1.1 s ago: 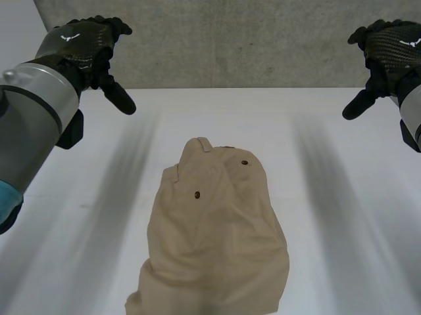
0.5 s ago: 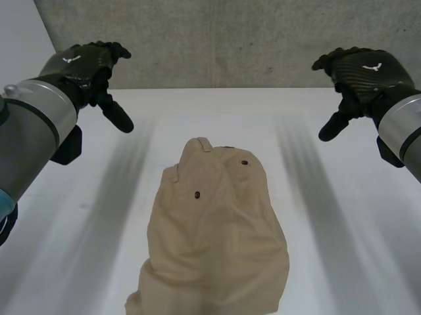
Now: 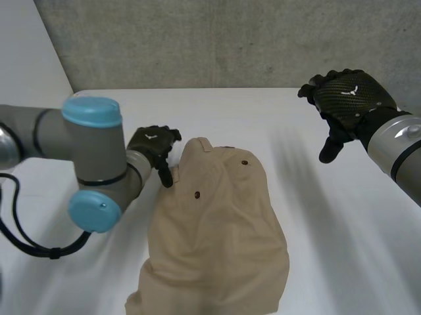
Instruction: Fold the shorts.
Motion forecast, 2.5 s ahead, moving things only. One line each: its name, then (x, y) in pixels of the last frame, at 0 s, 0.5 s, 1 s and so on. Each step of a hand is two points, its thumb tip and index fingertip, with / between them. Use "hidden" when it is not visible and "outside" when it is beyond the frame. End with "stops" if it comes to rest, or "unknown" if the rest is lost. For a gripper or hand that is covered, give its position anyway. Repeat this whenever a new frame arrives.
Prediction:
khaki shorts: (213, 234) (195, 206) (145, 122) (243, 204) (265, 196) (287, 188)
left black-gloved robot hand: (168, 184)/(180, 138) (182, 138)/(187, 115) (199, 90)/(211, 64) (272, 293)/(316, 237) (216, 261)/(249, 202) (161, 229)/(182, 168)
right black-gloved robot hand: (324, 159)/(300, 94) (324, 166)/(300, 103) (332, 158)/(310, 94) (357, 137)/(341, 74) (356, 131)/(345, 88) (354, 124)/(350, 102)

